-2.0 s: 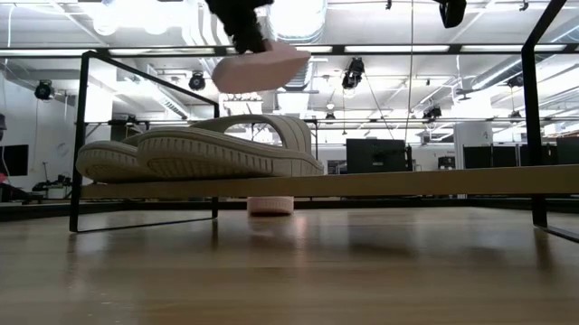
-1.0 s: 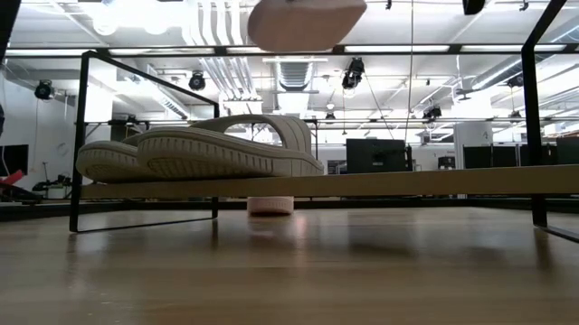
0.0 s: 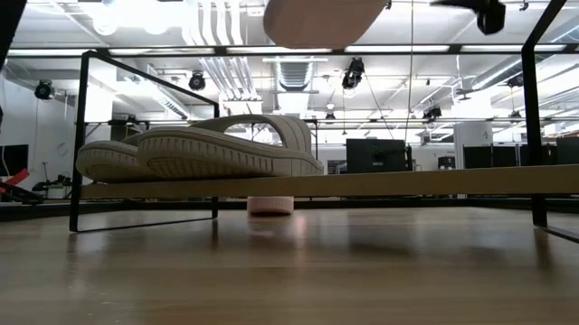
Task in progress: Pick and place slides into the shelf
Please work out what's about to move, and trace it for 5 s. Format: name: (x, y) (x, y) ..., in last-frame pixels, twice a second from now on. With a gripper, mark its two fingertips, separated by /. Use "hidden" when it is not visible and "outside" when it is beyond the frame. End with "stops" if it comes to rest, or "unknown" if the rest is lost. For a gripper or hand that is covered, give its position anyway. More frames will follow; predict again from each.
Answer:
pink slide sandal: (326, 9) (324, 9) (323, 9) (322, 10) (317, 12) (313, 11) (323, 21) (344, 33) (365, 36) (386, 45) (407, 54)
robot's right gripper: outside outside/(412, 28) outside/(388, 35) (364, 6)/(375, 44) (368, 21)/(371, 32) (368, 30)/(369, 33) (372, 34)/(373, 37) (390, 30)/(391, 33) (393, 38)/(394, 40) (403, 62)/(404, 65) (404, 62)/(405, 65)

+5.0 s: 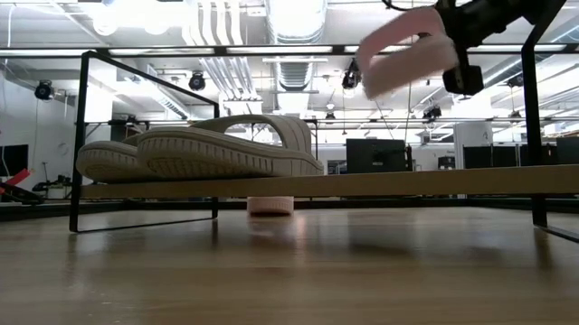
pink slide sandal: (407, 54) (400, 69) (392, 83) (385, 97) (337, 119) (333, 127) (328, 135) (327, 140) stops
beige slide sandal: (230, 150) (230, 150) (230, 150) (230, 150) (222, 151) (220, 152) stops
robot's right gripper: (404, 62)/(405, 65) (395, 71)/(396, 75) (396, 82)/(397, 85) (388, 108)/(389, 112) (365, 131)/(366, 134) (359, 142)/(360, 145) (355, 138)/(362, 151) (355, 136)/(368, 160) (350, 139)/(363, 159) (327, 87)/(337, 107) (317, 74)/(325, 80)

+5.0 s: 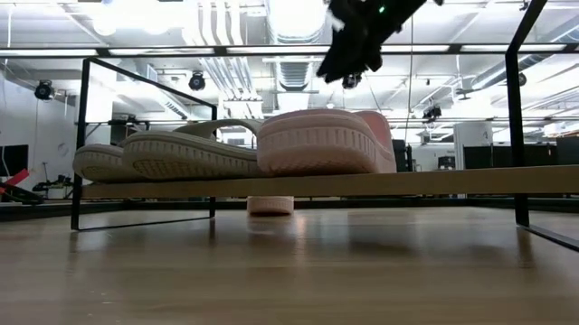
pink slide sandal: (271, 197) (271, 197) (271, 197) (271, 197) (271, 197) (271, 197) (267, 194) (263, 191) (267, 173) (270, 154) (274, 135)
robot's right gripper: (317, 74)/(325, 80) (282, 118)/(287, 116) (263, 145)/(264, 140) (256, 159)/(260, 154) (260, 170)/(265, 165) (264, 179)/(270, 172) (264, 187)/(271, 180) (266, 184)/(272, 180) (268, 182)/(268, 182) (267, 165)/(267, 165) (284, 135)/(284, 135)

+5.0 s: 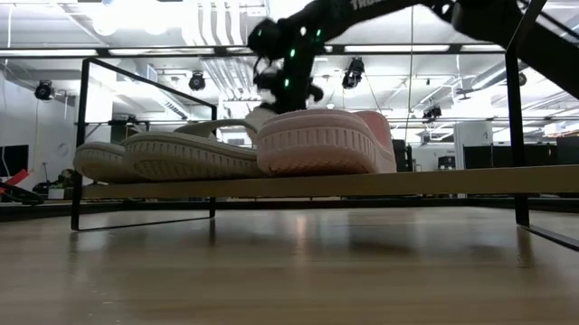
pink slide sandal: (327, 144) (327, 144) (327, 144) (327, 144) (327, 144) (327, 144) (327, 144) (327, 144) (324, 143) (312, 142) (315, 142)
pink slide sandal: (274, 135) (300, 90) (326, 44) (352, 9) (379, 20) (423, 44) (445, 50) (466, 64) (466, 72) stops
beige slide sandal: (217, 153) (217, 153) (217, 153) (217, 153) (217, 153) (217, 153) (217, 153) (217, 153) (214, 153) (200, 153) (194, 153)
robot's right gripper: (284, 135)/(284, 135) (304, 48)/(304, 48) (352, 1)/(352, 1) outside (382, 0)/(382, 0) (427, 46)/(427, 47) (436, 49)/(436, 49) (448, 74)/(448, 74) (439, 107)/(439, 107) (422, 86)/(422, 86) (427, 85)/(427, 84)

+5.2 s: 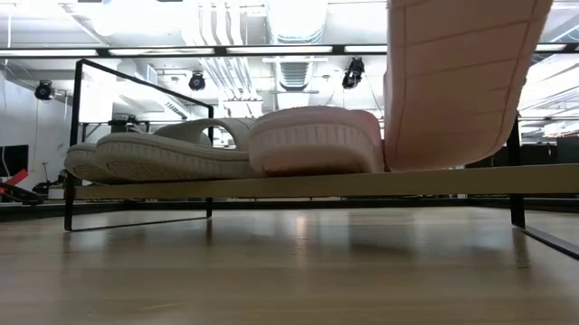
pink slide sandal: (462, 72) (463, 72) (465, 71) (465, 78) (457, 100) (449, 122) (444, 135) stops
robot's right gripper: (432, 86)/(433, 86) (432, 84)/(432, 84) (429, 82)/(429, 82) (441, 91)/(441, 91) (445, 94)/(446, 94) (446, 98)/(451, 95) (352, 26)/(369, 34) outside outside outside outside

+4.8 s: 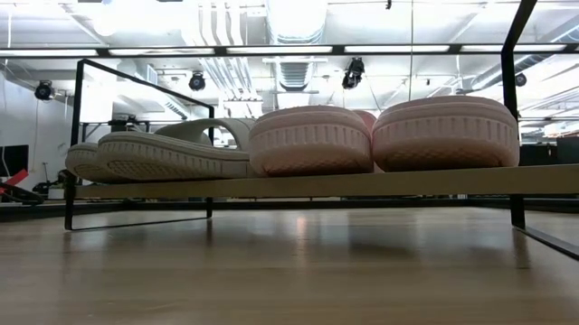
robot's left gripper: outside outside outside outside outside outside outside outside outside (208, 3)/(208, 3) (166, 38)/(166, 38)
robot's right gripper: outside outside outside outside outside outside (466, 47)/(466, 47) (460, 59)/(460, 59) (456, 42)/(456, 42) (457, 40)/(457, 40) (458, 36)/(458, 36)

